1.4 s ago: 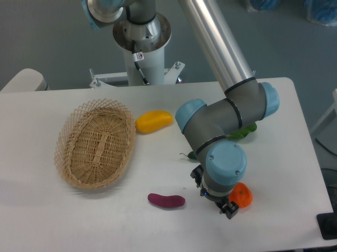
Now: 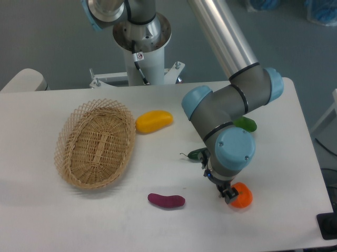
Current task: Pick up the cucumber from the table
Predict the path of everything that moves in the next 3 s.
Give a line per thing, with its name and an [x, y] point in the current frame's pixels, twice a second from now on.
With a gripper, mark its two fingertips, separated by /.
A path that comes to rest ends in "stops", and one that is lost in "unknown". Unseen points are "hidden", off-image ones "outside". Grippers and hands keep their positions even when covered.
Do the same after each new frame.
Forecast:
dark green cucumber: [214, 153] [214, 153] [214, 153] [215, 154] [216, 156] [222, 160] [224, 175]
robot gripper: [229, 197]/[207, 164] [225, 185]/[206, 151] [224, 177]/[207, 147] [222, 171]/[209, 147] [220, 166]/[212, 151] [225, 167]/[218, 155] [230, 182]/[219, 169]

